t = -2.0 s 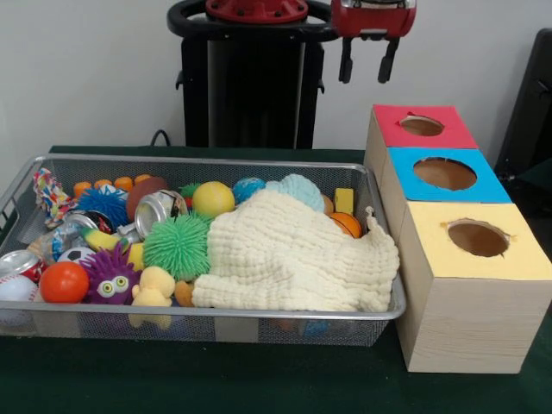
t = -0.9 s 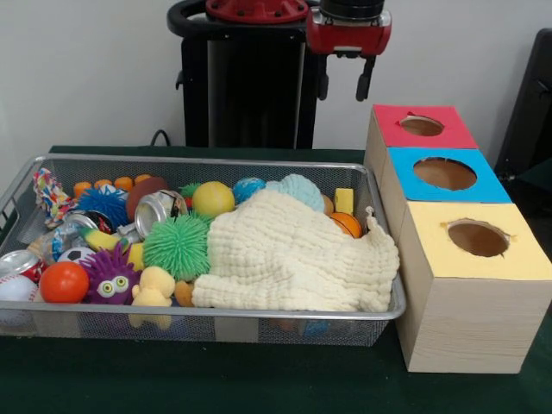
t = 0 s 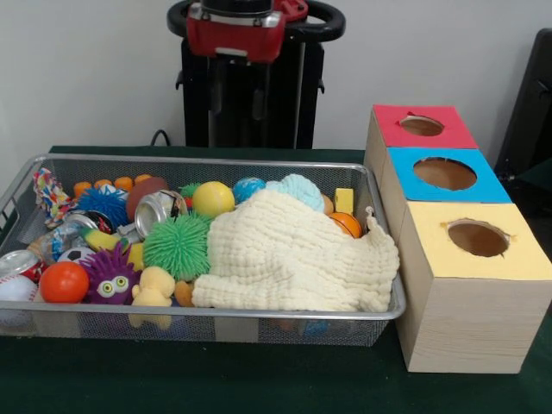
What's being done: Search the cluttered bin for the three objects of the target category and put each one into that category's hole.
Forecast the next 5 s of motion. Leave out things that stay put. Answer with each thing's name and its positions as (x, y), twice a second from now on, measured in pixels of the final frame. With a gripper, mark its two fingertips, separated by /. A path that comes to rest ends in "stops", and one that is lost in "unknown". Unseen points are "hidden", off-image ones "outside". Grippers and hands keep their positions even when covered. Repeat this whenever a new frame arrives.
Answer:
gripper: (249, 115)/(216, 111) (179, 142)/(147, 137) (152, 173)/(120, 169) (141, 195)/(108, 191) (83, 193)/(53, 188) (37, 178)/(10, 172) (45, 188)/(17, 183) (45, 188)/(17, 183) (52, 188)/(24, 183) (88, 184)/(59, 181) (99, 187)/(71, 184)

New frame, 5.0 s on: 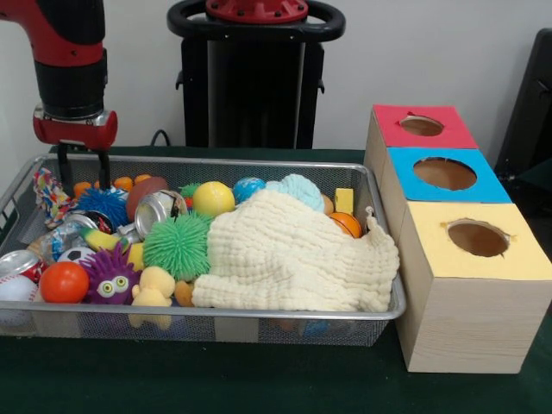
gripper: (99, 187)/(71, 184) (97, 188)/(69, 186) (92, 191)/(64, 189) (107, 197)/(78, 197) (126, 197)/(98, 199) (127, 191)/(99, 193) (123, 183)/(95, 185) (117, 186)/(88, 189) (95, 195)/(66, 198) (73, 202)/(44, 207) (73, 206)/(44, 211)

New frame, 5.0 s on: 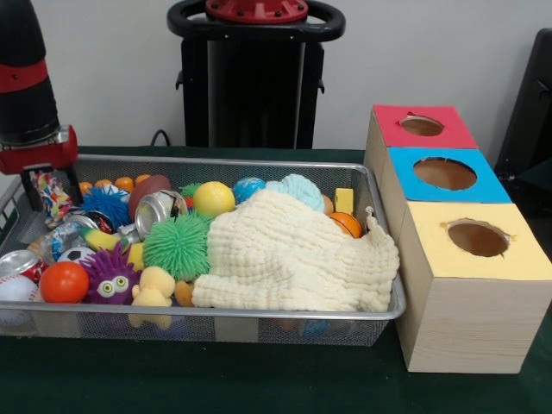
crumpled multicolored paper: (53, 198) (53, 198) (53, 198) (54, 200) (54, 203) (54, 204) (56, 204) (56, 204) (58, 175) (58, 134) (134, 102)
gripper: (73, 206)/(44, 211) (67, 198)/(39, 205) (65, 194)/(37, 203) (72, 204)/(44, 213) (77, 212)/(50, 222) (77, 212)/(50, 222) (62, 218)/(62, 218) (62, 218)/(62, 218) (60, 190)/(60, 190) (60, 143)/(60, 143) (125, 116)/(125, 116)

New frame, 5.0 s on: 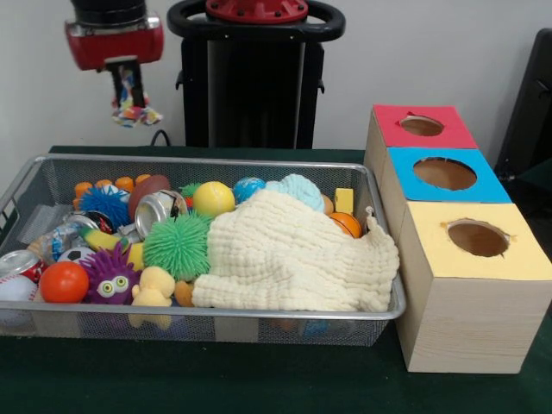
crumpled multicolored paper: (134, 102) (240, 81) (332, 74) (375, 109) (390, 140) (420, 165) (430, 181) (433, 183) (447, 190) (474, 206) (486, 217)
gripper: (89, 125)/(89, 125) (176, 107)/(176, 107) (289, 87)/(289, 87) (355, 100)/(355, 100) (372, 140)/(372, 140) (395, 165)/(395, 165) (421, 187)/(421, 187) (423, 199)/(423, 199) (427, 203)/(427, 203) (456, 216)/(456, 216) (475, 226)/(475, 226)

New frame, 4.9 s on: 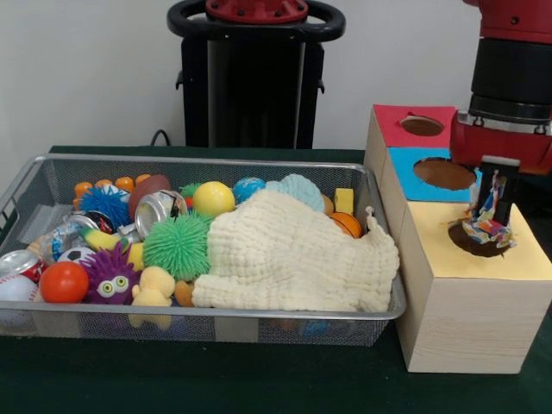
crumpled multicolored paper: (487, 215) (480, 225) (478, 226) (478, 226) (479, 226) (481, 226) (485, 228) (481, 228) (475, 223) stops
gripper: (478, 229)/(478, 229) (468, 241)/(468, 241) (481, 248)/(447, 241) (481, 248)/(447, 241) (481, 248)/(447, 241) (480, 248)/(452, 242) (472, 247)/(472, 247) (467, 246)/(467, 246) (486, 249)/(448, 241) (486, 249)/(448, 241) (487, 244)/(449, 236)

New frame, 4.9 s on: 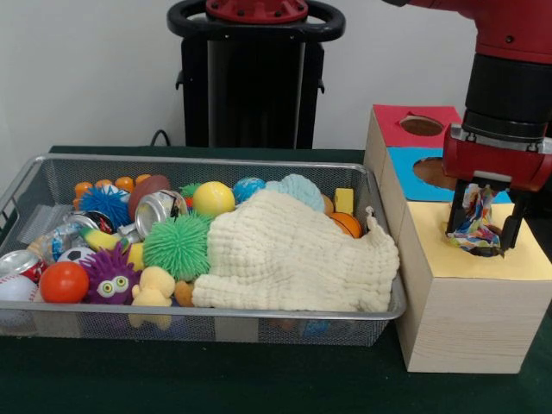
gripper: (487, 246)/(449, 238) (486, 243)/(448, 235) (486, 243)/(448, 235) (486, 233)/(449, 225) (491, 222)/(453, 215) (477, 219)/(477, 219) (483, 218)/(483, 218) (483, 220)/(483, 220) (488, 224)/(473, 221) (501, 226)/(461, 218) (501, 226)/(462, 218)

